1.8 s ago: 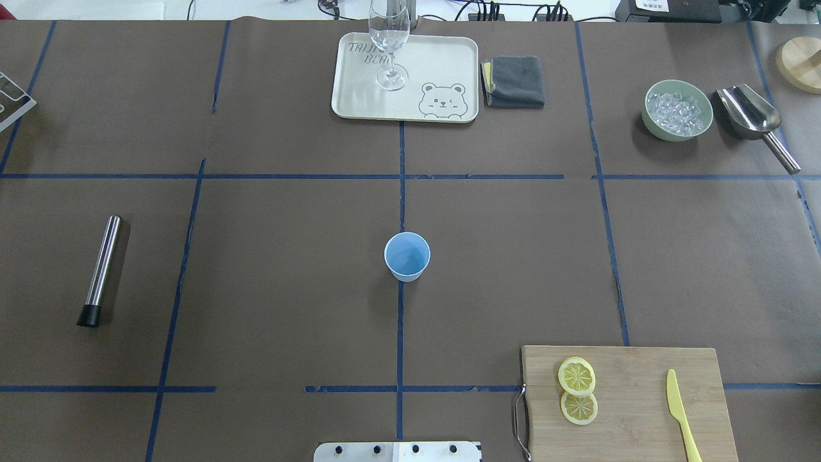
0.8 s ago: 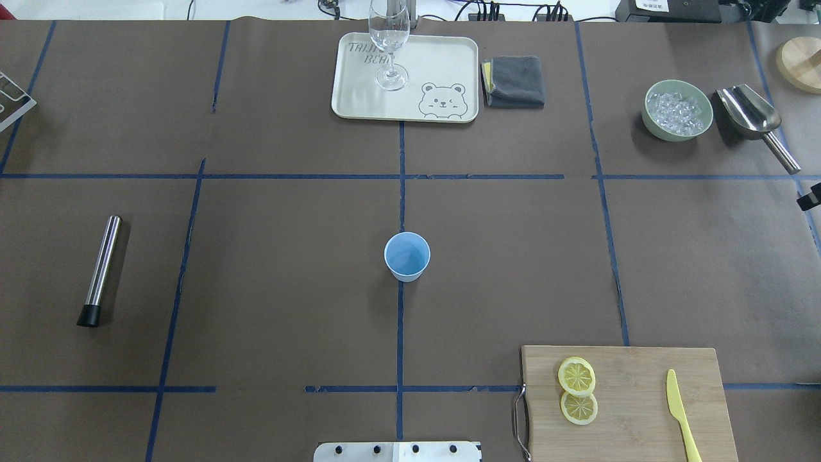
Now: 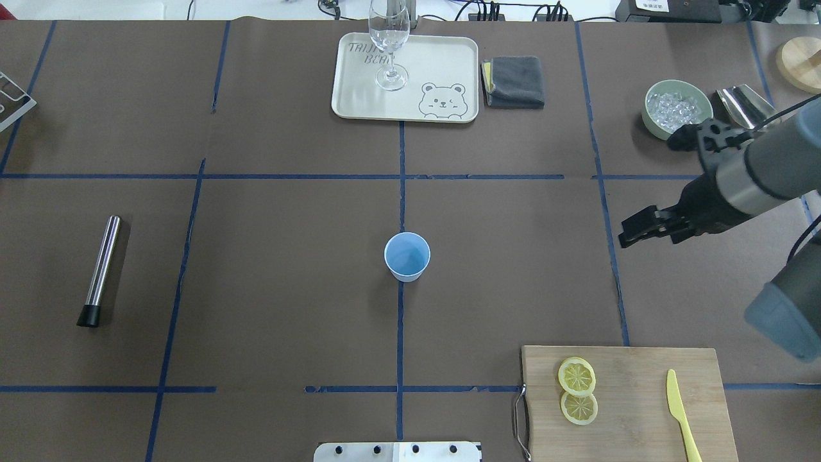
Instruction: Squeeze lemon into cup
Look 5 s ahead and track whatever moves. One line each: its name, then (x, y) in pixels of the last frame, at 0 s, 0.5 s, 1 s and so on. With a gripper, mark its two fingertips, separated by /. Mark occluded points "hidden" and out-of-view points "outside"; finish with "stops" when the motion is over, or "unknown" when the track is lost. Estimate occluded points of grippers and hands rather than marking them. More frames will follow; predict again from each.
robot's right gripper: (627, 241)/(674, 237) (549, 309)/(601, 311) (549, 350)/(601, 350) (560, 366)/(613, 371) (559, 373)/(611, 378) (551, 381)/(602, 385) (552, 383)/(599, 386) (554, 381)/(596, 384) (558, 377)/(594, 380) (560, 372)/(593, 376) (567, 367)/(589, 370)

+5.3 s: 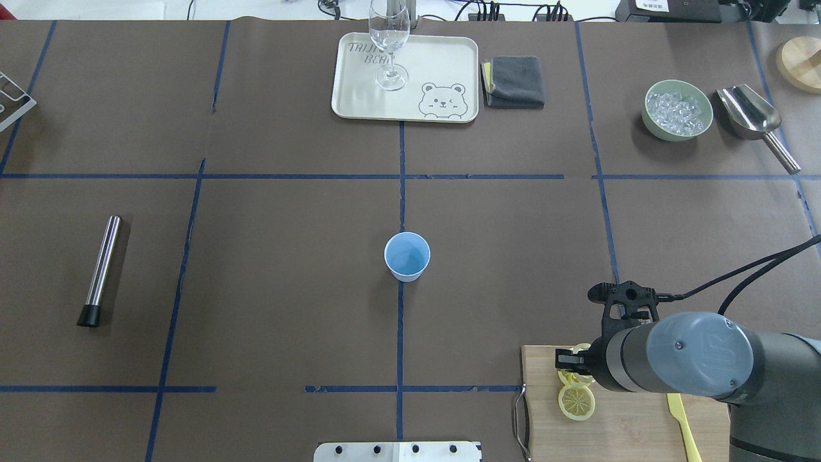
lemon slice: (577, 361) (576, 348) (526, 317) (476, 287) (428, 258) (410, 253) (408, 258) stops
robot's left gripper: outside outside outside outside outside outside outside outside outside (38, 216)/(81, 219) (75, 233)/(120, 232)
robot's right gripper: (567, 365)/(590, 367) (560, 350)/(585, 354) (512, 314)/(537, 318) (457, 271)/(482, 277) (415, 250)/(441, 257) (400, 245)/(426, 253) (396, 248)/(430, 258) (394, 246)/(440, 259) (485, 238)/(537, 250) (595, 229)/(649, 232) (616, 229)/(670, 230)

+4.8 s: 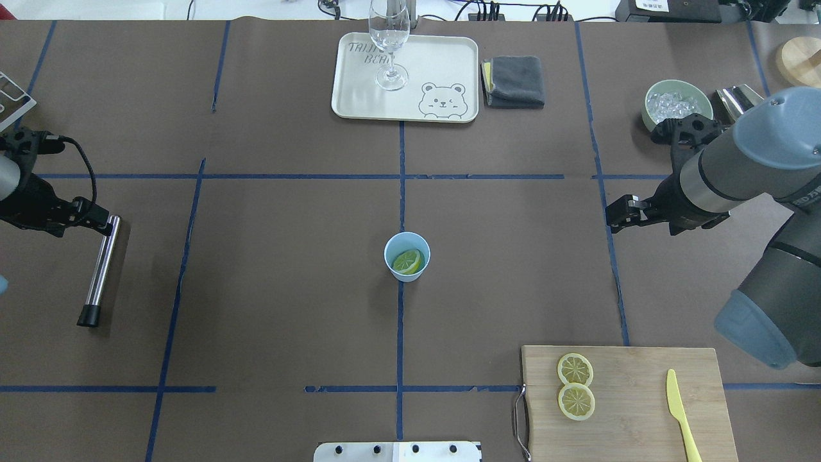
steel muddler with black tip: (100, 272) (100, 272) (99, 272) (98, 272) (102, 271) (126, 262) (217, 248) (310, 207) (373, 191) (398, 197) (399, 207)
robot's left gripper: (65, 231)/(110, 231) (81, 232)/(125, 231) (90, 231)/(130, 232) (95, 235)/(131, 236) (108, 234)/(121, 234) (135, 218)/(148, 220) (221, 200)/(234, 204) (327, 161)/(340, 167) (380, 142)/(395, 149) (388, 154)/(404, 159) (390, 165)/(406, 171)
robot's right gripper: (614, 229)/(668, 230) (616, 229)/(670, 230) (615, 229)/(669, 231) (614, 230)/(668, 231) (613, 232)/(666, 234) (610, 234)/(664, 236) (610, 236)/(664, 238) (612, 236)/(666, 238) (637, 233)/(692, 237) (693, 211)/(747, 213) (732, 201)/(784, 200)

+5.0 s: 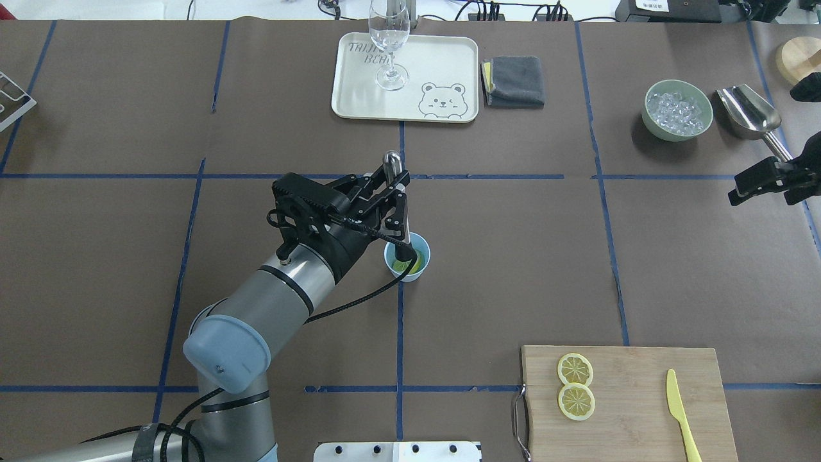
steel muddler with black tip: (399, 208) (407, 222) (408, 227) (408, 230) (401, 178) (292, 202) (173, 233) (53, 264) (41, 264) (59, 273) (77, 284)
robot's left gripper: (391, 167)/(407, 173) (403, 184)/(418, 190) (404, 190)/(419, 196) (404, 192)/(419, 199) (397, 139)/(414, 146) (347, 77)/(364, 86) (210, 125)/(223, 132) (63, 213)/(75, 217) (32, 229)/(46, 229) (72, 235)/(85, 235) (88, 245)/(101, 246)
robot's right gripper: (733, 201)/(785, 200) (743, 206)/(796, 205) (746, 209)/(799, 207) (746, 208)/(798, 206) (748, 206)/(800, 205) (782, 202)/outside (801, 202)/outside (810, 207)/outside outside stops

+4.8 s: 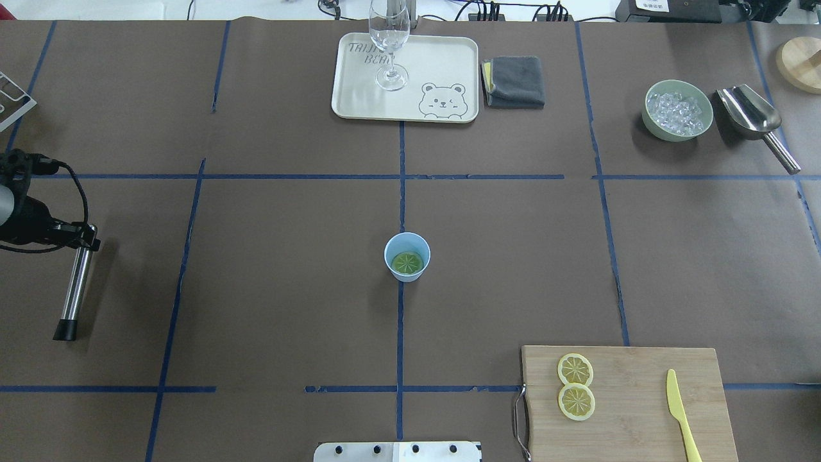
robot's left gripper: (85, 244)/(98, 244) (90, 244)/(103, 245) (89, 244)/(103, 245) (72, 229)/(103, 231) (7, 187)/(51, 196) outside outside outside outside outside outside

